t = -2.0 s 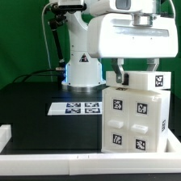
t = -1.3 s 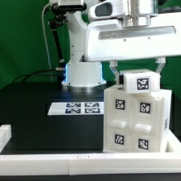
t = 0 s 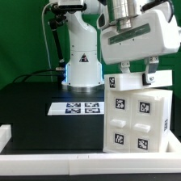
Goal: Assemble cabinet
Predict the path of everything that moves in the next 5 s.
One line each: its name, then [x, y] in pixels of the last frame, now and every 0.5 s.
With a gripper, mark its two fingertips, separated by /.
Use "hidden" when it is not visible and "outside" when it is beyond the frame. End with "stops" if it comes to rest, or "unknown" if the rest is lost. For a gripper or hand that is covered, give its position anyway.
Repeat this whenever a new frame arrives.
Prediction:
white cabinet door with handle: [119, 121] [119, 122] [119, 122] [119, 122] [119, 122] [119, 122] [119, 122] [119, 122] [119, 122] [117, 122] [115, 121]
white cabinet door with handle: [144, 126] [143, 126] [143, 126] [143, 126] [143, 126] [143, 126] [143, 126] [143, 126] [143, 126] [142, 127] [140, 128]
gripper: [131, 84]/[147, 83] [129, 76]/[152, 73] [129, 70]/[155, 64] [123, 69]/[164, 61] [122, 70]/[164, 62] [126, 67]/[157, 64] [130, 66]/[148, 66] [141, 66]/[135, 69] [147, 68]/[127, 71] [148, 82]/[127, 82] [142, 83]/[130, 82]

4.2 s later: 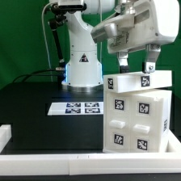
white rectangular cabinet top: [138, 81] [137, 81] [135, 80] [134, 81] [134, 81] [136, 81] [139, 81] [142, 81] [145, 80] [152, 79] [153, 80]
white cabinet body: [137, 121] [136, 121] [135, 121] [134, 121] [134, 120] [136, 120] [139, 120] [143, 120] [146, 119] [151, 118] [152, 119]
white cabinet door with handle: [119, 122] [116, 121] [114, 121] [113, 121] [113, 119] [113, 116] hidden hidden hidden [124, 113] [124, 112]
white cabinet door with handle: [143, 126] [140, 127] [140, 129] [136, 130] [132, 129] [127, 128] [126, 128] [128, 127] [129, 127] [133, 123] [133, 124]
gripper: [147, 72]/[125, 74] [145, 82]/[128, 82] [141, 83]/[130, 82] [133, 83]/[135, 82] [125, 83]/[142, 82] [123, 83]/[145, 82] [123, 84]/[150, 82] [125, 84]/[153, 82] [135, 83]/[160, 82] [144, 82]/[162, 81] [150, 81]/[160, 82]

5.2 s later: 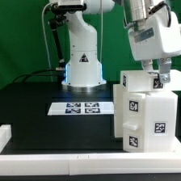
gripper: [152, 81]/[164, 82] [152, 67]/[168, 63] [148, 68]/[173, 63] [144, 65]/outside [141, 66]/outside [140, 66]/[170, 60] [145, 66]/[162, 62] [156, 72]/[153, 69] [158, 80]/[145, 75] [156, 84]/[149, 79] [150, 83]/[152, 80]

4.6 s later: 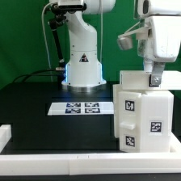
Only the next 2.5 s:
white cabinet body: [149, 119] [151, 119] [152, 118] [153, 118] [153, 118] [150, 117]
gripper: [155, 83]/[149, 80] [149, 83]/[153, 80] [143, 83]/[160, 80] [142, 82]/[166, 81] [140, 82]/[168, 82] [135, 81]/[162, 83]

